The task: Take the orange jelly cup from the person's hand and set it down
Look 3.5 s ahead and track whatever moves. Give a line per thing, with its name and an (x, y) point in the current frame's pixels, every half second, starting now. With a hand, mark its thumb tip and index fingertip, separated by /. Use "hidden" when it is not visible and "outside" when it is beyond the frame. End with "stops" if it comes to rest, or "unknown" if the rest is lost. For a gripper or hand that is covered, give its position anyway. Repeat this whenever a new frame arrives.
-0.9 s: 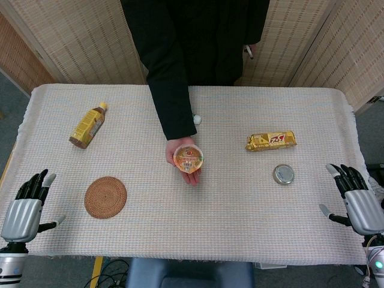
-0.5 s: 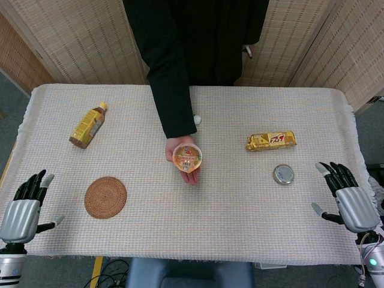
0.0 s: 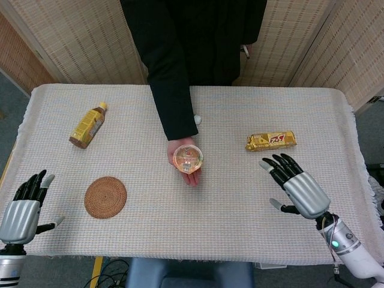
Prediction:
orange jelly cup: (188, 158) (184, 160) (182, 160) (189, 156) (217, 152) (238, 160) (233, 167) (233, 167)
left robot hand: (64, 217)/(53, 175) (60, 220)/(49, 178) (56, 221)/(44, 180) (54, 223)/(42, 181) (57, 222)/(45, 180) stops
right robot hand: (271, 199)/(260, 162) (217, 187)/(197, 152) (193, 179)/(175, 147) (186, 171)/(170, 143) (213, 167)/(201, 143) (233, 173)/(222, 148) (238, 172)/(229, 143) (255, 164)/(247, 134)
human hand on the left: (171, 164)/(188, 184) (167, 164)/(183, 185) (166, 166)/(182, 183) (166, 166)/(182, 182) (165, 166)/(181, 182) (164, 164)/(180, 180) stops

